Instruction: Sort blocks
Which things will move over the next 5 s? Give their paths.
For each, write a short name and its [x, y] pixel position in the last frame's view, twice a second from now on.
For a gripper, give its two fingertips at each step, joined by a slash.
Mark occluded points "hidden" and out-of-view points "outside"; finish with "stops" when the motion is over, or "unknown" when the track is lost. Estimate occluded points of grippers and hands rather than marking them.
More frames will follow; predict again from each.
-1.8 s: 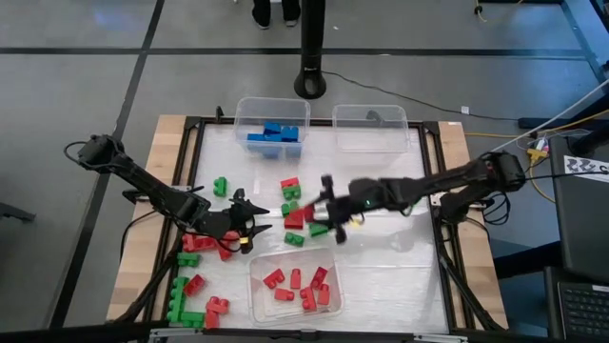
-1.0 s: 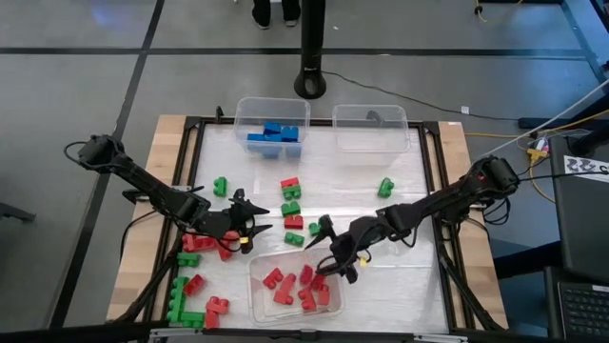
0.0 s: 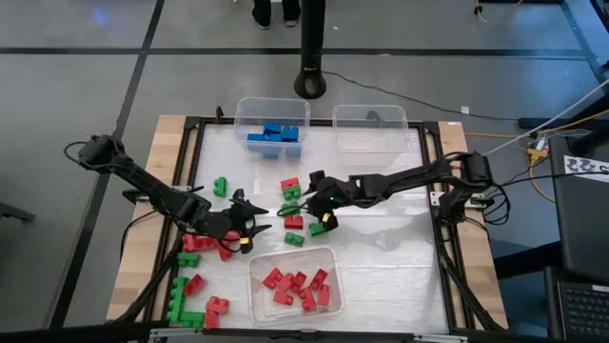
red block: [293, 222] [293, 222] [290, 220] [287, 218] [286, 214] stops
robot's right gripper: [306, 212]/[302, 196] [298, 226]/[294, 215] [297, 228]/[294, 217] [291, 223]/[289, 212] [289, 228]/[287, 211] [288, 221]/[287, 205] [289, 220]/[288, 204] [287, 221]/[287, 205] [286, 216]/[286, 200] stops

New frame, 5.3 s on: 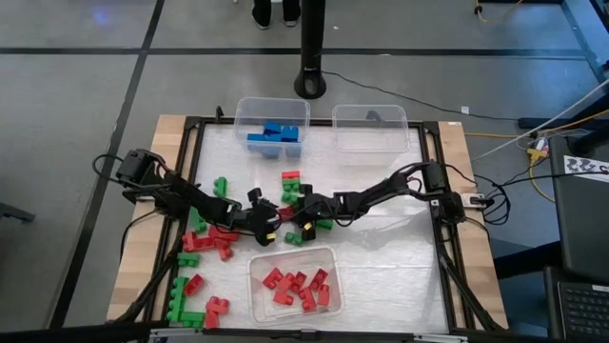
red block: [286, 212] [290, 203] [303, 232] [310, 260] [294, 269] stops
red block: [290, 175] [290, 175] [290, 175] [290, 175] [290, 175] [290, 175] [290, 175] [292, 175] [306, 179] [321, 187] hidden
green block: [291, 184] [291, 184] [291, 184] [291, 184] [291, 184] [291, 184] [291, 184] [292, 184] [303, 189] [317, 198] [321, 202]
robot's left gripper: [279, 208]/[282, 219] [270, 210]/[273, 221] [265, 210]/[268, 222] [266, 210]/[268, 222] [266, 210]/[269, 222] [266, 203]/[270, 215] stops
robot's right gripper: [288, 216]/[288, 208] [290, 207]/[290, 199] [299, 230]/[297, 220] [309, 270]/[305, 260] [312, 266]/[303, 242] [305, 195]/[304, 175] [295, 177]/[294, 167] [295, 175]/[294, 167] [312, 179]/[310, 172] [331, 194]/[330, 185] [326, 199]/[326, 190]

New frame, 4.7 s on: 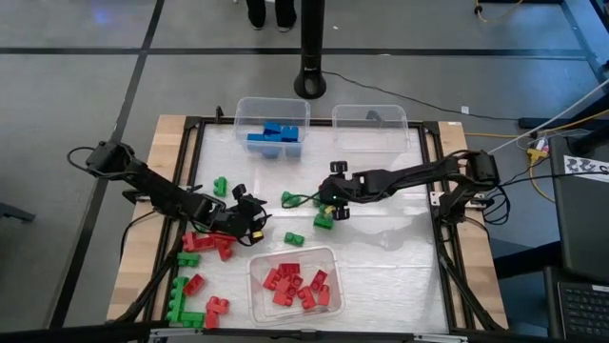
red block: [325, 190] hidden hidden hidden hidden hidden hidden [319, 138] [312, 157] [312, 157] hidden
robot's right gripper: [327, 193]/[327, 184] [326, 196]/[326, 187] [326, 197]/[327, 188] [327, 199]/[329, 185] [328, 202]/[330, 191] [330, 193]/[330, 190] [329, 184]/[329, 181] [320, 181]/[320, 181] [317, 180]/[317, 171] [313, 173]/[316, 155] [311, 164]/[316, 148]

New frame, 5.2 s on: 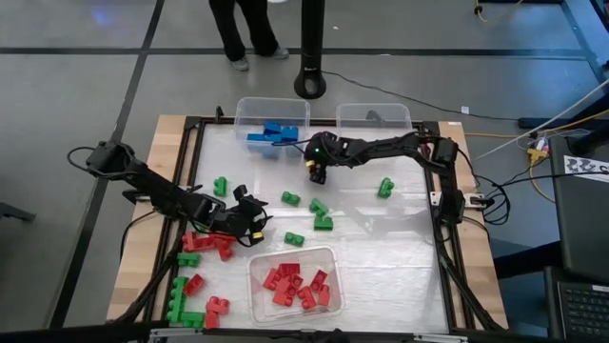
red block: hidden [310, 157] [310, 157] [311, 162] [312, 189] [311, 228] [310, 248] [309, 268] stops
robot's left gripper: [269, 205]/[273, 216] [269, 205]/[273, 216] [269, 205]/[273, 216] [269, 205]/[273, 216] [269, 205]/[273, 216] [269, 205]/[273, 216] [273, 204]/[277, 216] [260, 197]/[266, 214] [243, 220]/[248, 236] [242, 224]/[247, 240] [232, 227]/[236, 244]
robot's right gripper: [310, 167]/[315, 151] [311, 163]/[313, 155] [311, 163]/[313, 154] [313, 163]/[314, 154] [315, 187]/[314, 176] [320, 261]/[312, 249] [333, 277]/[317, 256] [368, 244]/[358, 221] [368, 235]/[364, 212] stops

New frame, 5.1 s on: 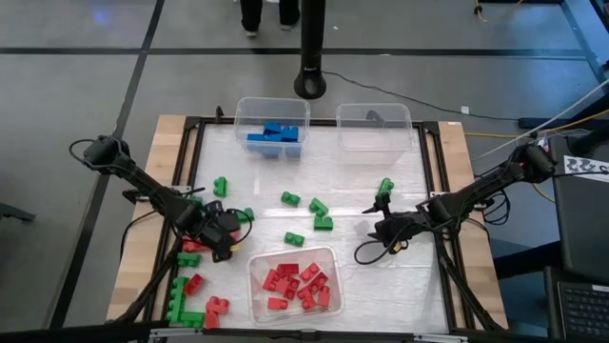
large red block: [224, 232] [222, 232] [222, 231] [224, 227] [228, 225] [239, 224] [249, 223] [268, 237] [291, 267] [304, 273] [307, 287]
robot's left gripper: [230, 226]/[233, 243] [230, 221]/[231, 238] [232, 221]/[233, 230] [234, 214]/[236, 222] [235, 211]/[237, 216] [237, 210]/[237, 211] [243, 209]/[243, 209] [275, 233]/[275, 233] [295, 262]/[295, 264] [298, 256]/[298, 266] [289, 249]/[287, 266]

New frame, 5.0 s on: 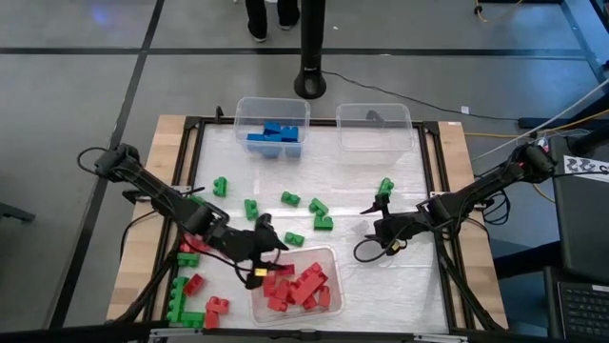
red block: hidden [224, 250] hidden [224, 250] hidden hidden hidden hidden [228, 233] [235, 236] [246, 241]
robot's left gripper: [289, 249]/[287, 266] [260, 227]/[261, 243] [241, 230]/[246, 243] [225, 242]/[227, 256] [223, 239]/[223, 253] [225, 239]/[224, 252] [230, 236]/[230, 248] [231, 238]/[231, 242] [234, 237]/[234, 237] stops

